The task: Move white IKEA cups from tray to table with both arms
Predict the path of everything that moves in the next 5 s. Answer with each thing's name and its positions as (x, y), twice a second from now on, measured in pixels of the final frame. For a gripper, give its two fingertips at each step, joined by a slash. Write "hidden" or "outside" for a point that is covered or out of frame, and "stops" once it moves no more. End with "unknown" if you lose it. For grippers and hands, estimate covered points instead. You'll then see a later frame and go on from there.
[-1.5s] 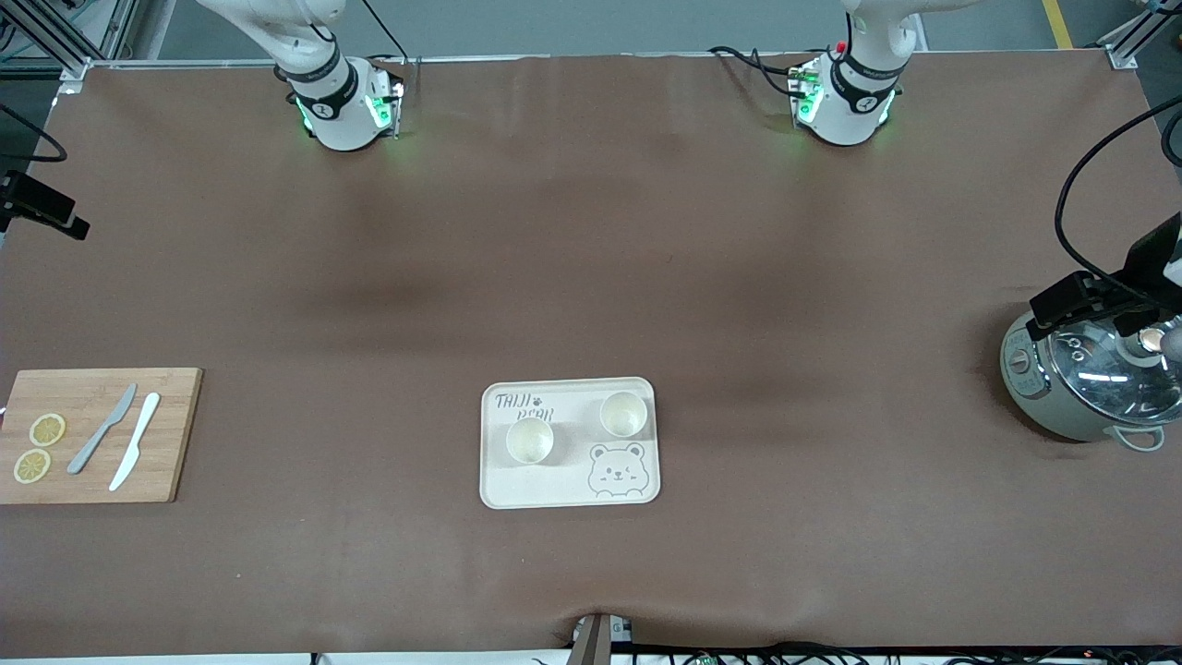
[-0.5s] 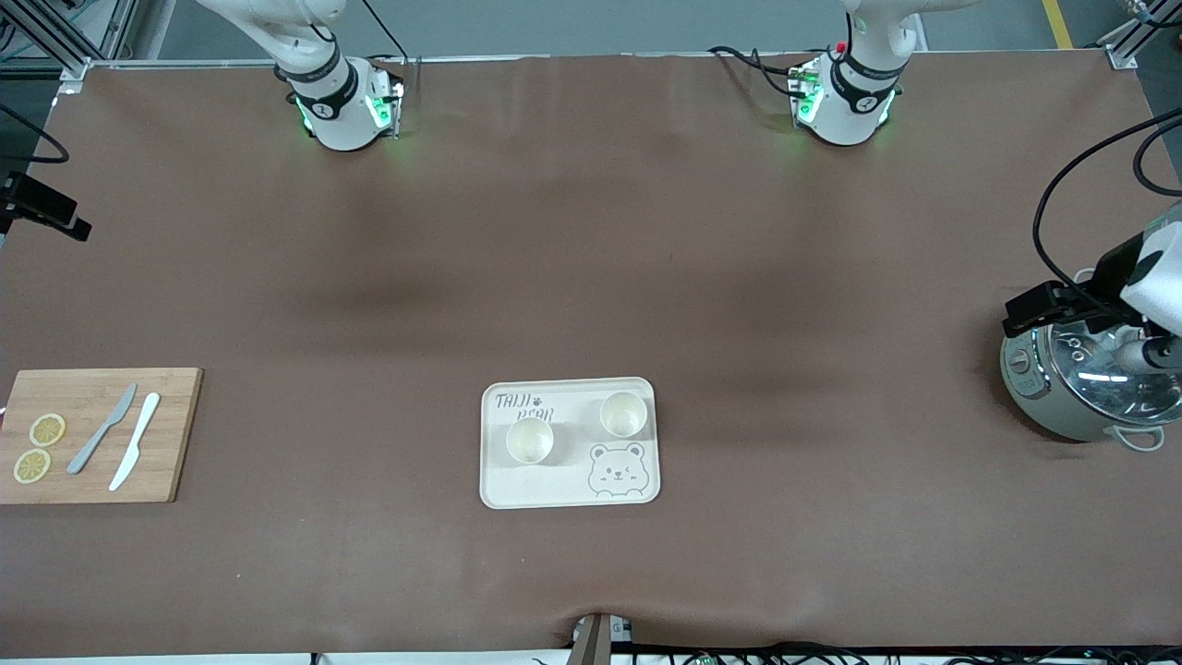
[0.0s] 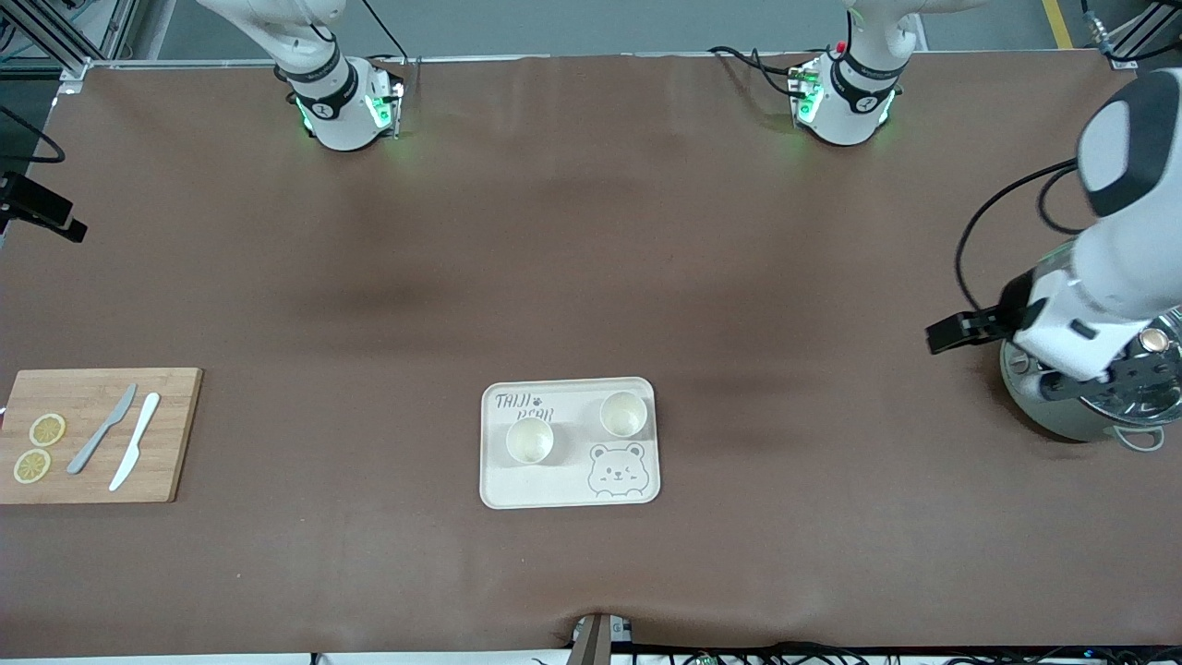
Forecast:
white cup: (624, 414) (624, 414) (624, 414) (624, 414) (624, 414) (624, 414) (624, 414) (624, 414) (628, 417) (656, 435) (712, 457)
robot's left gripper: (932, 348)/(1000, 336) (834, 383)/(898, 371) (736, 408)/(792, 392) (676, 415)/(728, 397) (633, 411)/(682, 395) (623, 409)/(670, 395) (620, 410)/(661, 395) (634, 407)/(645, 403) (640, 411)/(641, 410) (665, 434)/(666, 433) (726, 453)/(728, 453)
robot's right gripper: (8, 228)/(81, 235) (7, 228)/(81, 236) (19, 233)/(92, 239) (89, 253)/(163, 252) (294, 305)/(361, 310) (391, 373)/(451, 380) (440, 409)/(495, 414) (460, 426)/(512, 430) (477, 434)/(527, 438) (492, 436)/(540, 438) (496, 440)/(534, 442)

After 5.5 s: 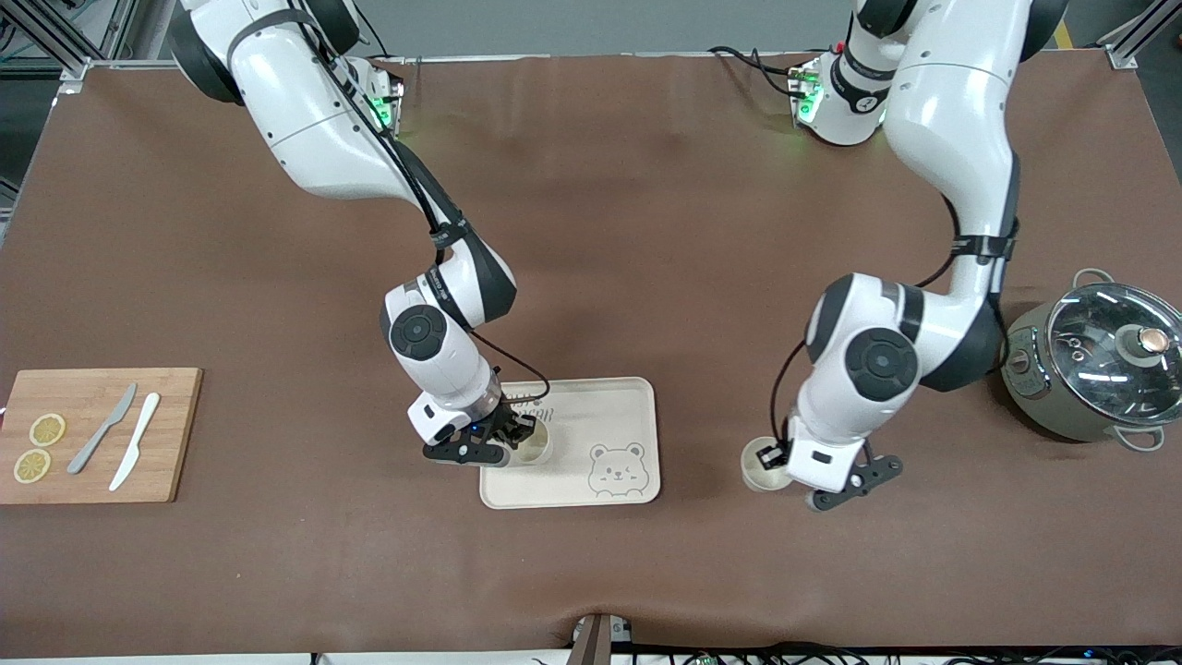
white cup: (528, 440) (516, 438) (423, 436) (345, 439) (271, 444) (267, 455) (285, 460) stops
white cup: (766, 464) (828, 462) (862, 463) (873, 465) stops
robot's left gripper: (785, 459)/(787, 459) (843, 458)/(845, 458) (879, 461)/(880, 460) (906, 465)/(908, 465) (896, 466)/(898, 465) (887, 469)/(908, 463) (887, 481)/(938, 469) (932, 471)/(989, 457) (975, 398)/(1041, 384) (1019, 326)/(1092, 313) (1025, 297)/(1100, 284)
robot's right gripper: (512, 444)/(515, 444) (504, 439)/(506, 439) (411, 441)/(412, 441) (300, 452)/(302, 451) (250, 453)/(252, 452) (252, 465)/(254, 464) (269, 471)/(271, 470) (275, 475)/(277, 475) (259, 486)/(285, 475) (223, 482)/(273, 460) (159, 415)/(219, 397)

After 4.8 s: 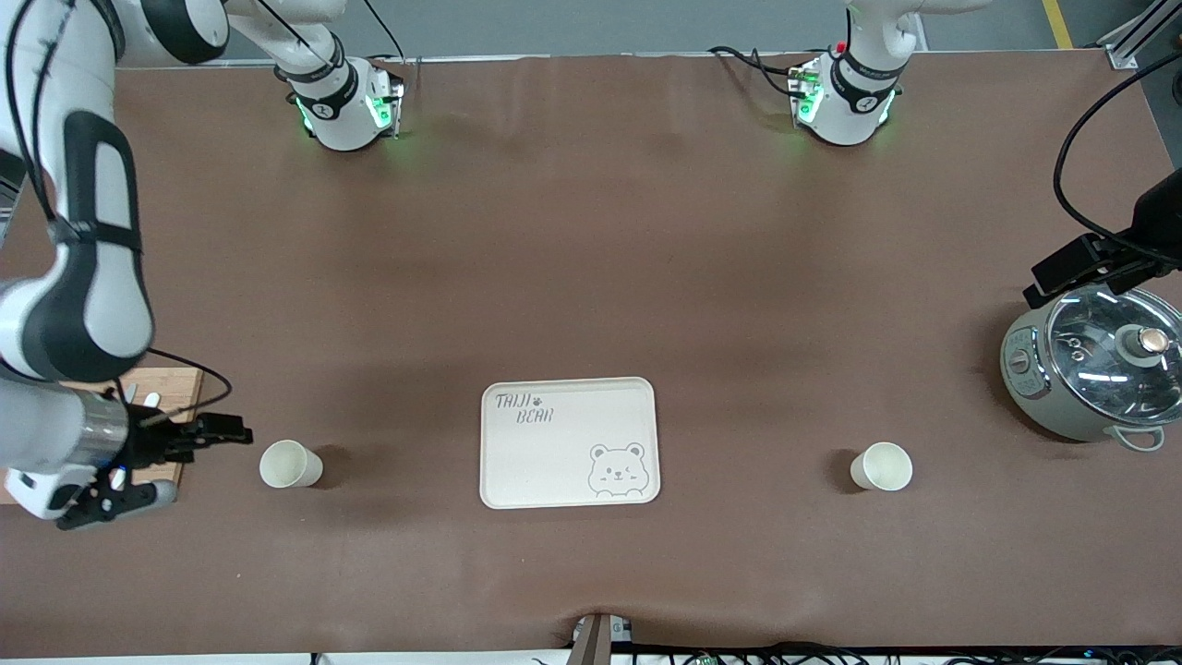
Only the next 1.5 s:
robot's right gripper: (195, 455)/(249, 437) (73, 294)/(145, 279) outside/(70, 139) (56, 187)/(133, 185)

